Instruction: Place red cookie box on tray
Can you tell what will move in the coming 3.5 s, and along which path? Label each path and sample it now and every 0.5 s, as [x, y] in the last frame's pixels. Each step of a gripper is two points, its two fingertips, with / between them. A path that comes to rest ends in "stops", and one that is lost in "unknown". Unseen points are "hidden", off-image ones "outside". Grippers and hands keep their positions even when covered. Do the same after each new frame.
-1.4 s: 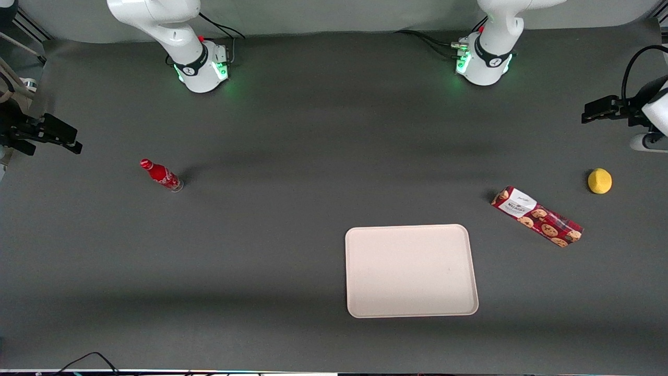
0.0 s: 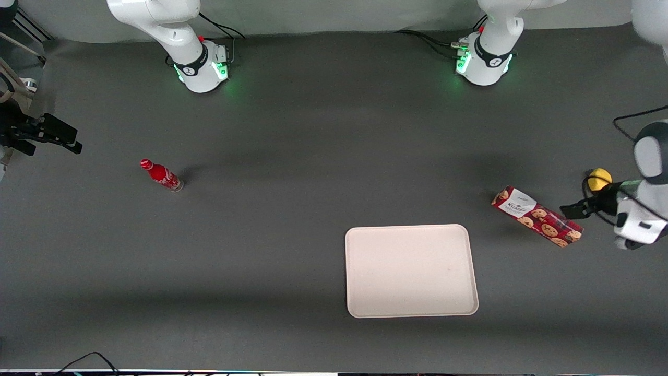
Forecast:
red cookie box: [536, 216] [538, 216] [540, 216] [545, 219] [551, 223] [494, 240] [463, 256] [466, 260]
right gripper: [566, 217]/[562, 208] [554, 219]/[555, 211] [543, 221]/[548, 214] [544, 225]/[550, 217] [549, 229]/[554, 220] [488, 243]/[498, 238] [453, 258]/[467, 256] [462, 258]/[474, 255]

